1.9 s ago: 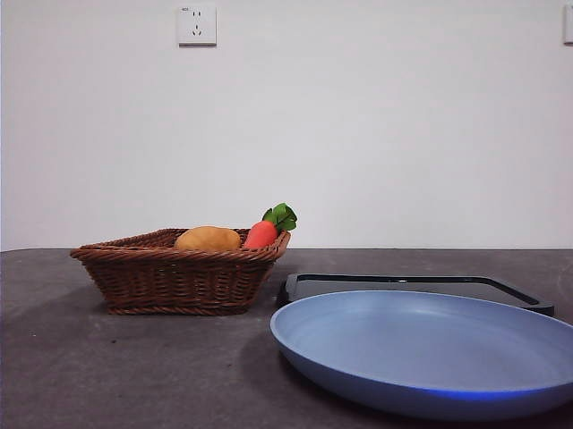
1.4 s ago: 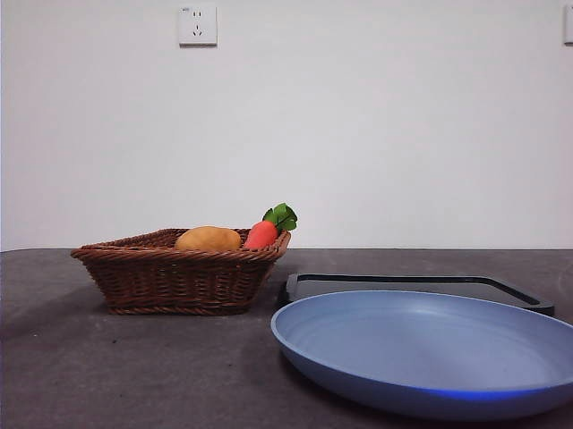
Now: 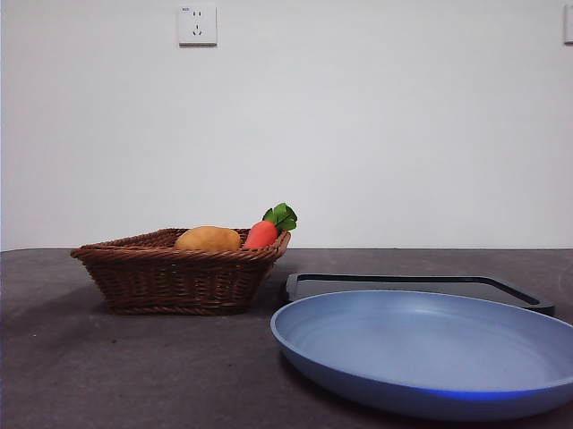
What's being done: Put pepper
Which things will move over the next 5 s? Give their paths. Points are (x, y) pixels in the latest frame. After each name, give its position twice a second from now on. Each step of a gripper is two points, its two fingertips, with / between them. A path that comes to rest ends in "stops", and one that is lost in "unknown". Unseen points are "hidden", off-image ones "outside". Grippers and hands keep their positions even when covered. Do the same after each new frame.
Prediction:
blue plate: (430, 352) (430, 352) (430, 352) (427, 313) (444, 137) (477, 31) (477, 31) (466, 66) (401, 167) (365, 207) (361, 208)
green pepper: hidden hidden hidden hidden hidden hidden hidden hidden (253, 112) (310, 161) (317, 195)
left gripper: outside outside outside outside (50, 96)/(97, 60) (142, 215)/(191, 208) (150, 286)/(191, 283) (158, 233)/(185, 231) (228, 134)/(256, 125) (276, 179)/(309, 173) (283, 172)/(319, 162)
right gripper: outside (495, 254)/(549, 274) (505, 329)/(539, 329) (516, 290)/(526, 291) (527, 152)/(537, 154) outside outside outside (500, 156)/(508, 162) (464, 192)/(473, 199) (462, 193)/(471, 200)

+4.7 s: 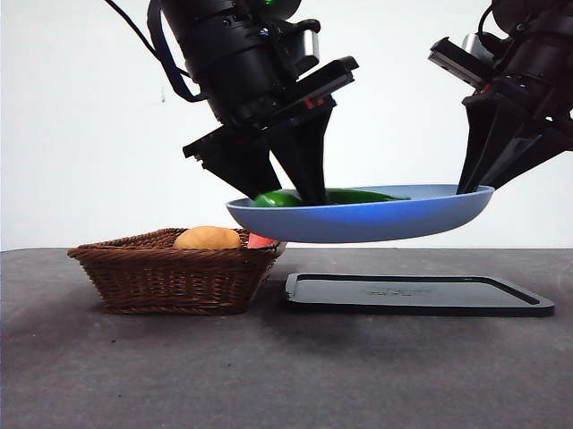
blue plate: (361, 213) (362, 205) (395, 202) (413, 255) (411, 277) stops
green pepper: (324, 201) (313, 189) (373, 190) (395, 246) (395, 269) stops
left gripper: (283, 213)/(319, 211) (283, 138)/(320, 120) outside outside outside outside outside outside outside outside outside
right gripper: (459, 195)/(468, 201) (464, 191)/(473, 198) (482, 199)/(490, 203) (488, 254)/(501, 260) (478, 275)/(505, 285) (504, 70)/(535, 88) outside outside outside outside outside

